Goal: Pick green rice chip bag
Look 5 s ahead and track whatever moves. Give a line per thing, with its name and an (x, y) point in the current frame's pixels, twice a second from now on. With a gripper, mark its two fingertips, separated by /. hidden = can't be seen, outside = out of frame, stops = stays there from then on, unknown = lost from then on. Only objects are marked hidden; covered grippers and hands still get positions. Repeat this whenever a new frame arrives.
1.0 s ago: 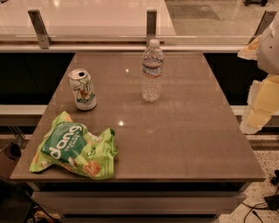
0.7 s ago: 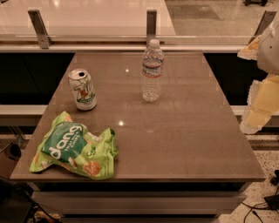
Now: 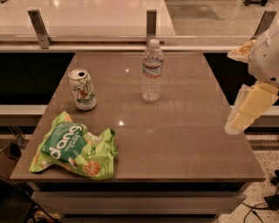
robot gripper: (231, 131)/(228, 55) (208, 140)/(208, 67) (185, 149)/(185, 78) (158, 148)/(163, 77) (138, 150)/(143, 80) (123, 157)/(128, 86) (114, 164)/(118, 93) (105, 171)/(109, 100) (97, 173)/(100, 104) (86, 182)/(90, 112) (75, 191)/(79, 120)

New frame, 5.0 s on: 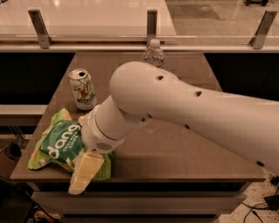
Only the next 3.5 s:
green rice chip bag: (72, 146) (67, 147) (61, 148) (60, 148) (60, 149) (61, 143) (66, 133) (74, 124)
robot gripper: (75, 191)/(79, 120) (72, 185)/(76, 125) (70, 179)/(72, 134) (70, 178)/(71, 135) (70, 178)/(71, 136) (72, 163)/(75, 133) (78, 154)/(82, 125) (86, 145)/(90, 115)

